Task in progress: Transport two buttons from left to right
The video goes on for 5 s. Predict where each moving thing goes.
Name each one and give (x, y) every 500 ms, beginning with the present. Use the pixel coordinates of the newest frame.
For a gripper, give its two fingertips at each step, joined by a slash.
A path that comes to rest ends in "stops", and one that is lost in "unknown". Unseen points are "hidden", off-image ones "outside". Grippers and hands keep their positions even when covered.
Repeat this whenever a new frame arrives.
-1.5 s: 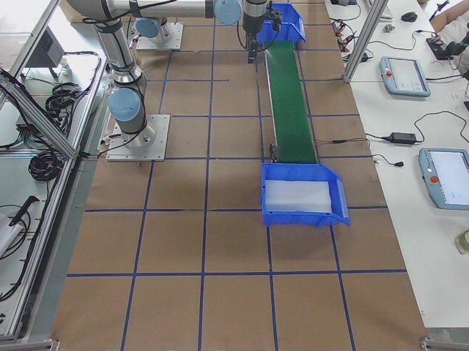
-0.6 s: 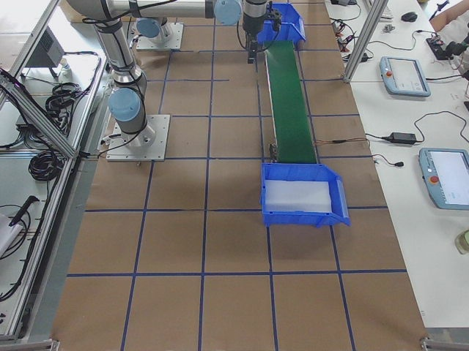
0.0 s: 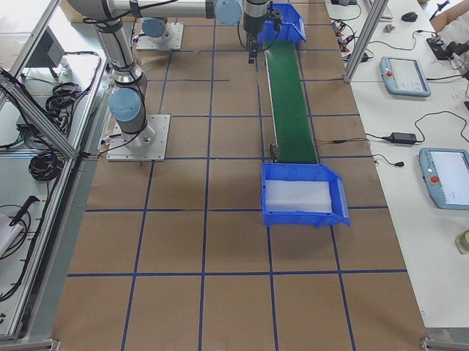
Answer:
robot's left gripper: outside/(266, 5) (272, 9)/(274, 18) (267, 22)/(269, 31) (264, 27)/(265, 35) (267, 21)/(268, 25) (276, 11)/(276, 15) (281, 31)/(282, 35) (277, 47)/(278, 51) (277, 51)/(278, 55) (282, 41)/(283, 51) (284, 10)/(285, 20)

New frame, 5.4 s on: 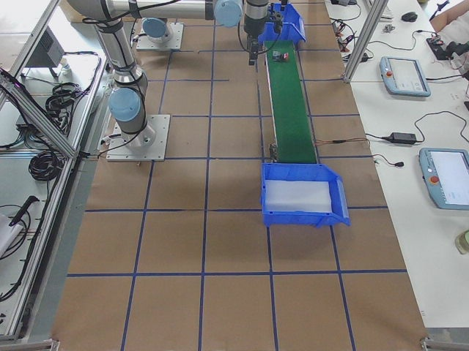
red-capped push button: (280, 56) (280, 58) (280, 60) (281, 62) (281, 64) (281, 65) (282, 67) (282, 69) (283, 71) stops
yellow-capped push button: hidden hidden hidden hidden hidden hidden hidden (283, 36) (281, 45) stops
robot's left gripper: (280, 3)/(281, 12) (277, 17)/(278, 26) (281, 21)/(282, 29) (284, 24)/(285, 32) (284, 26)/(285, 30) (281, 9)/(282, 13) (277, 13)/(278, 17) (279, 35)/(279, 39) (278, 42)/(278, 46) (279, 39)/(278, 46) (278, 20)/(278, 31)

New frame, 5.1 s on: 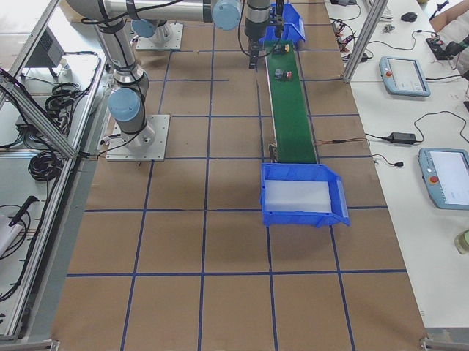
red-capped push button: (283, 75) (283, 76) (283, 78) (284, 80) (284, 82) (284, 84) (285, 86) (286, 88) (286, 90) stops
yellow-capped push button: (281, 48) (281, 50) (281, 52) (282, 54) (282, 55) (282, 57) (283, 58) (283, 60) hidden hidden hidden
robot's left gripper: (277, 15)/(277, 26) outside/(264, 10) outside/(252, 9) stops
robot's right gripper: (251, 54)/(252, 68) (252, 53)/(252, 68) (252, 53)/(252, 68) (252, 54)/(252, 68) (252, 54)/(252, 68) (252, 54)/(253, 68) (252, 54)/(252, 69) (262, 61)/(263, 75) (278, 75)/(279, 90) (286, 80)/(288, 94) (287, 86)/(288, 100)

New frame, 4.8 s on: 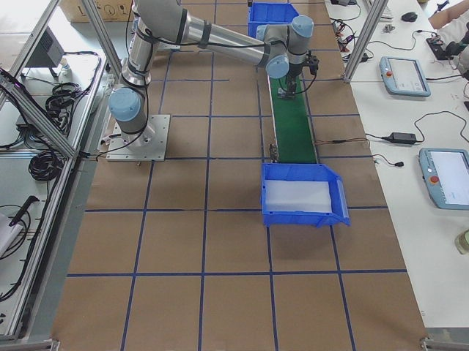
red-capped push button: (287, 93) (287, 95) (287, 97) (289, 99) (294, 98) (300, 98) (307, 108) (317, 130) (315, 158) (312, 179) (309, 187)
robot's right gripper: (287, 84)/(288, 98) (287, 86)/(287, 100) (287, 88)/(287, 101) (282, 92)/(283, 104) (279, 98)/(280, 105) (286, 97)/(287, 102) (300, 103)/(302, 109) (308, 131)/(311, 139) (303, 166)/(307, 175) (301, 180)/(306, 189) (299, 188)/(303, 197)

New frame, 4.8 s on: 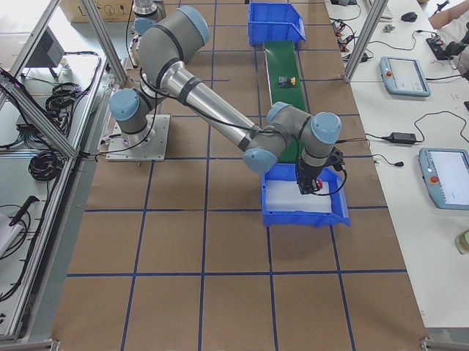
red-capped push button: (311, 185) (307, 191) (304, 198) (301, 202) stops
yellow-capped push button: (287, 81) (287, 83) (287, 85) (287, 87) (288, 89) (288, 91) (288, 93) (289, 95) (291, 95) (293, 95) (296, 96)
robot's right gripper: (300, 184)/(304, 193) (298, 192)/(302, 201) (297, 194)/(301, 203) (295, 179)/(303, 200) (295, 151)/(303, 172) (290, 110)/(297, 127) (283, 84)/(288, 97) (283, 84)/(289, 97) (286, 88)/(289, 99) (286, 96)/(288, 104) (290, 95)/(292, 100)

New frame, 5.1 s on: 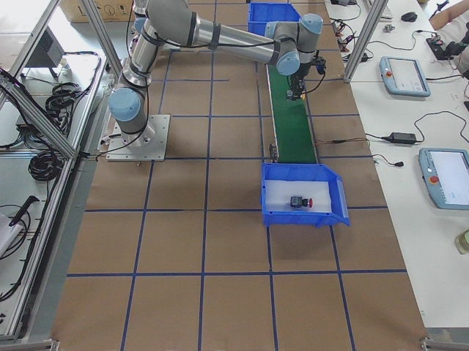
yellow-capped push button: (296, 96) (311, 114) (317, 147) (313, 177) (309, 189) (307, 189) (305, 186) stops
robot's right gripper: (293, 95)/(294, 100) (307, 112)/(310, 118) (314, 147)/(318, 154) (308, 178)/(311, 187) (306, 188)/(308, 197) (305, 188)/(307, 198) (305, 182)/(309, 200) (303, 154)/(309, 171) (293, 99)/(301, 115) (266, 54)/(274, 69) (252, 48)/(258, 63)

